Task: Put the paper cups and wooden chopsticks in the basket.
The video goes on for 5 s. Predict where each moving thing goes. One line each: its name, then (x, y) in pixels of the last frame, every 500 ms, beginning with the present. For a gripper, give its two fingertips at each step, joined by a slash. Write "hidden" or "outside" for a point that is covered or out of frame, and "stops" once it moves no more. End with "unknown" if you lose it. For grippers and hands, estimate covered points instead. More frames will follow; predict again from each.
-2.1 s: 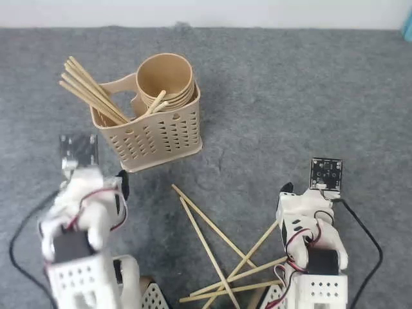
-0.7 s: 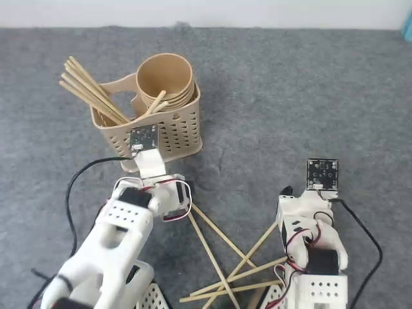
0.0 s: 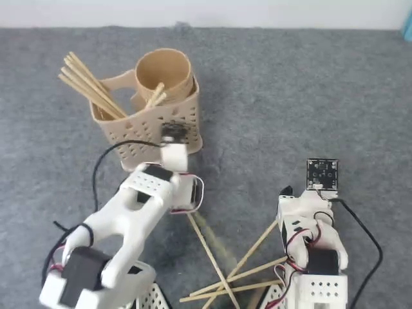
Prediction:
wooden chopstick: (207, 232) (198, 260) (194, 272) (194, 272) (194, 268) (194, 268) (193, 267) (190, 266) (178, 267) (155, 212) (99, 140)
wooden chopstick: (210, 254) (217, 269) (220, 275) (220, 275) (218, 270) (218, 270) (218, 270) (218, 270) (220, 277) (210, 297) (199, 274)
wooden chopstick: (239, 266) (231, 265) (227, 265) (227, 265) (227, 265) (227, 265) (227, 265) (227, 265) (224, 266) stops
left gripper: (176, 202)/(184, 202) (177, 193)/(184, 192) (177, 201)/(184, 201) (176, 221)/(185, 222) (178, 220)/(187, 221) (178, 218)/(187, 220) (177, 217)/(210, 213) (179, 221)/(186, 223) (177, 222)/(183, 224) (154, 177)/(160, 177) (88, 129)/(95, 128)

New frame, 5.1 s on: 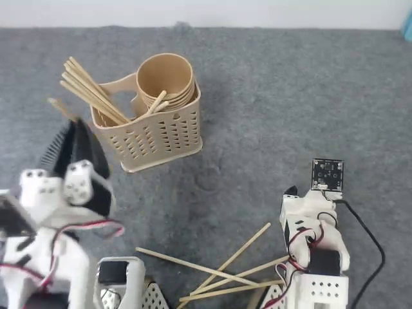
wooden chopstick: (86, 125) (90, 100) (93, 76) (118, 107) (126, 118) stops
wooden chopstick: (244, 275) (244, 275) (244, 275) (244, 275) (244, 275) (244, 275) (244, 275) (244, 275) (246, 274) (249, 272) (253, 271)
left gripper: (73, 120)/(80, 118) (73, 93)/(80, 91) (73, 65)/(80, 63) (80, 84)/(126, 83) (103, 152)/(151, 145) (97, 186)/(129, 181) (97, 194)/(111, 190) (98, 195)/(105, 192) stops
right gripper: (294, 186)/(300, 189) (294, 186)/(300, 189) (294, 186)/(300, 189) (294, 186)/(300, 189) (294, 186)/(300, 189) (294, 186)/(300, 189) (293, 192)/(300, 193) (286, 193)/(297, 186) (263, 210)/(274, 196) (235, 240)/(241, 223) (206, 269)/(208, 249)

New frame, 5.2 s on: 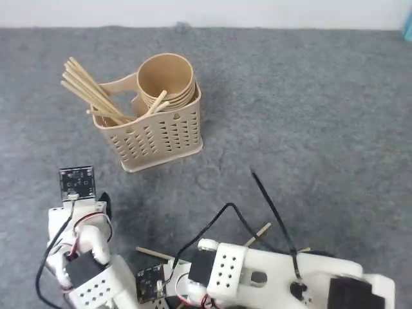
wooden chopstick: (197, 267) (197, 267) (198, 269) (200, 271) (205, 277) (206, 280) (203, 270) (212, 266) (215, 265) (208, 240) (199, 209)
wooden chopstick: (223, 267) (223, 267) (227, 269) (231, 271) (232, 271) (230, 264) (220, 248) (218, 245) stops
wooden chopstick: (254, 270) (246, 274) (244, 276) stops
left gripper: (98, 194)/(105, 192) (91, 195)/(97, 193) (54, 204)/(59, 201) (9, 215)/(12, 211) (0, 220)/(1, 216) (0, 220)/(2, 216) (0, 216)/(3, 212) (0, 215)/(3, 211) (0, 215)/(3, 211) (6, 210)/(10, 206) (14, 204)/(19, 200)
right gripper: (194, 281)/(194, 260) (181, 267)/(184, 249) (182, 270)/(186, 252) (186, 276)/(193, 258) (187, 272)/(192, 259) (188, 263)/(191, 256) (183, 243)/(188, 238) (190, 239)/(195, 234) (194, 239)/(199, 235) (186, 207)/(192, 203) (175, 166)/(182, 162)

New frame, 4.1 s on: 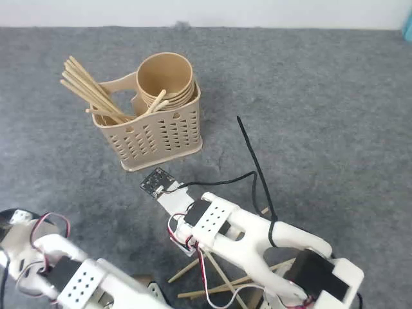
wooden chopstick: (216, 265) (206, 234) (197, 203) (176, 127) (135, 57) (112, 65) (117, 87) (119, 90) stops
left gripper: (0, 215)/(3, 211) (8, 209)/(12, 205) (15, 203)/(21, 199) (19, 201)/(25, 197) (21, 201)/(27, 197) (21, 201)/(27, 197) (21, 201)/(27, 197) (20, 201)/(26, 197) (18, 202)/(24, 198) stops
right gripper: (194, 239)/(200, 235) (184, 199)/(190, 195) (173, 158)/(180, 154) (157, 78)/(168, 75) (113, 12)/(128, 11) (77, 1)/(93, 0) (76, 26)/(93, 18) (105, 94)/(120, 78) (151, 179)/(164, 159) (197, 264)/(208, 239) (196, 282)/(202, 260)

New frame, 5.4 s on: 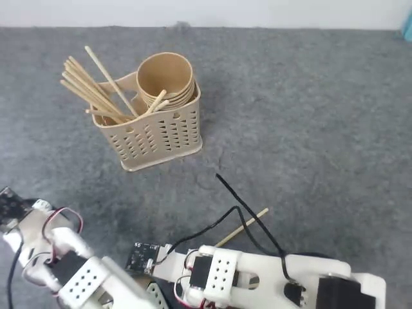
wooden chopstick: (245, 282) hidden hidden hidden hidden (182, 181) (123, 111) (111, 74) (127, 89) (138, 162) (149, 236)
wooden chopstick: (236, 288) (235, 286) (235, 285) (234, 283) (214, 240) (185, 180) (126, 110) (108, 70) (123, 65) (133, 91) (143, 117)
right gripper: (195, 297)/(198, 277) (195, 292)/(197, 277) (195, 287)/(197, 276) (195, 283)/(197, 276) (189, 229)/(197, 223) (172, 175)/(186, 164) (114, 110)/(128, 97) (96, 66)/(106, 56) (111, 58)/(124, 49) (120, 76)/(142, 62) (129, 95)/(161, 76)

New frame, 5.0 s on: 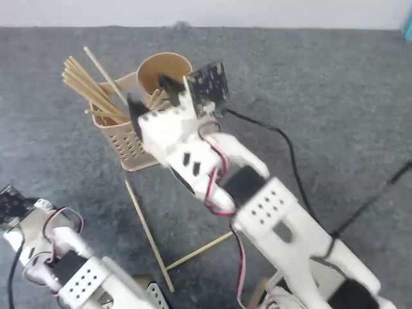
wooden chopstick: (126, 117) (126, 117) (126, 117) (126, 117) (126, 117) (126, 117) (126, 117) (129, 116) (139, 117) (153, 118) (152, 118)
wooden chopstick: (117, 91) (117, 91) (117, 91) (117, 91) (117, 91) (117, 91) (117, 91) (119, 91) (129, 90) (141, 91) (140, 91)
wooden chopstick: (143, 117) (143, 117) (143, 117) (143, 117) (143, 117) (143, 117) (143, 117) (145, 116) (156, 113) (171, 109) (169, 109)
beige plastic basket: (148, 122) (148, 122) (148, 122) (148, 122) (148, 122) (148, 122) (148, 122) (150, 122) (159, 119) (172, 117) (171, 117)
stack of brown paper cups: (165, 86) (165, 86) (165, 86) (165, 86) (165, 86) (165, 86) (165, 86) (168, 85) (177, 82) (189, 79) (188, 79)
left gripper: (17, 202)/(23, 198) (17, 202)/(23, 198) (17, 202)/(23, 198) (27, 201)/(33, 198) (55, 201)/(62, 199) (75, 201)/(89, 197) (85, 199)/(109, 193) (98, 202)/(123, 198) (108, 205)/(130, 202) (114, 206)/(131, 206) (110, 209)/(125, 209)
right gripper: (129, 95)/(161, 76) (149, 145)/(177, 127) (170, 195)/(193, 178) (178, 210)/(200, 195) (183, 192)/(206, 180) (202, 158)/(225, 153) (231, 122)/(257, 127) (241, 114)/(270, 118) stops

